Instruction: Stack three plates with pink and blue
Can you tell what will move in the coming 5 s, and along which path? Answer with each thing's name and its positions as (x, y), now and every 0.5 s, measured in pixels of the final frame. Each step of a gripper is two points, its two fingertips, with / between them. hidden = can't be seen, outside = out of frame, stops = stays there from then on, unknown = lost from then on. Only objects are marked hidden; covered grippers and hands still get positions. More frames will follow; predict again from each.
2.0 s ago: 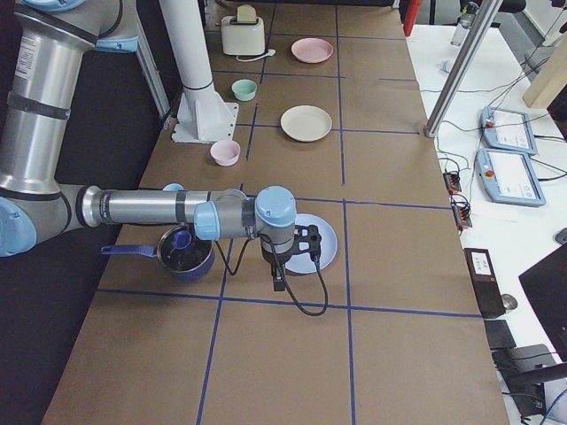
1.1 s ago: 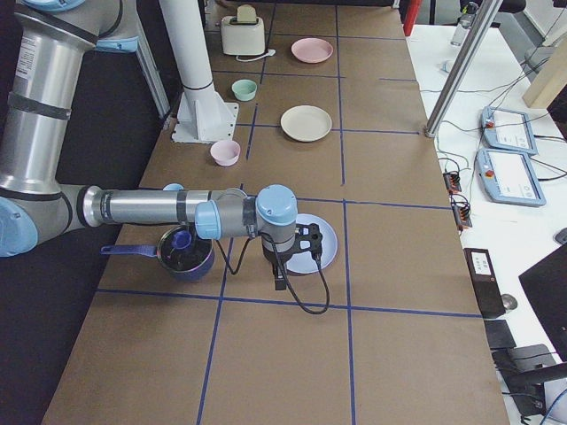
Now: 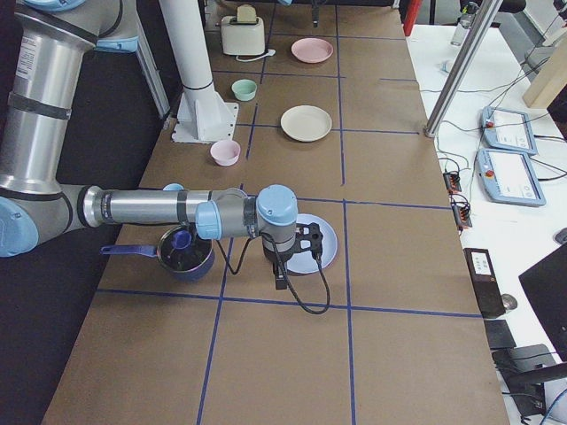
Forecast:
pink plate: (312, 50) (312, 50) (314, 52) (317, 56) (321, 59) (321, 74) (317, 100) (309, 115) (308, 118) stops
robot's left gripper: (317, 22)/(316, 29) (312, 35)/(312, 41) (311, 39)/(311, 43) (309, 43)/(309, 43) (314, 46)/(314, 46) (321, 62)/(321, 62) (313, 88)/(313, 88) (305, 102)/(305, 102) (308, 95)/(308, 100) (322, 55)/(319, 63) (325, 12)/(319, 20)

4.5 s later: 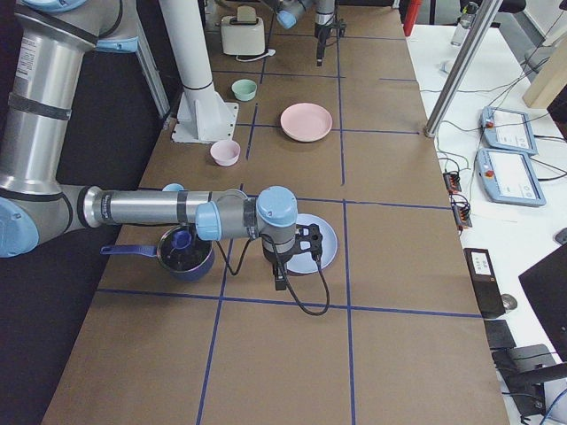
blue plate: (305, 243) (305, 243) (305, 243) (305, 243) (305, 243) (304, 242) (301, 238) (299, 233) (313, 193) (325, 154) (316, 125)
robot's left gripper: (322, 58)/(319, 66) (325, 14)/(319, 23) outside outside stops
robot's right gripper: (278, 255)/(280, 285) (278, 255)/(281, 285) (279, 255)/(281, 284) (284, 250)/(283, 279) (295, 257)/(293, 284) (302, 260)/(300, 285) (299, 267)/(298, 276) (297, 259)/(297, 262) (309, 226)/(309, 228) (321, 174)/(320, 176) (310, 139)/(310, 141)

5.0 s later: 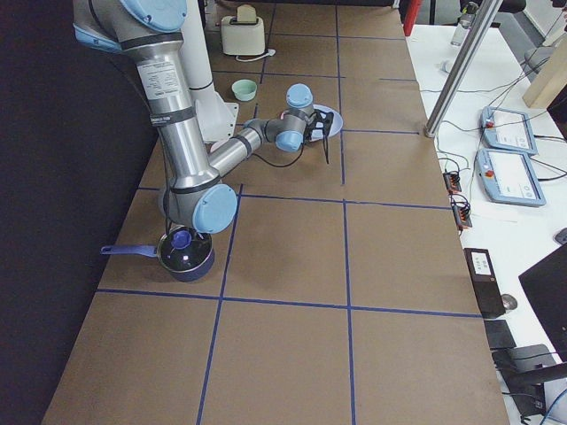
robot's right gripper: (309, 138)/(309, 139) (300, 129)/(299, 131) (304, 129)/(300, 141) (319, 138)/(316, 156) (333, 189)/(337, 211) (306, 253)/(310, 283) (287, 272)/(288, 304) stops

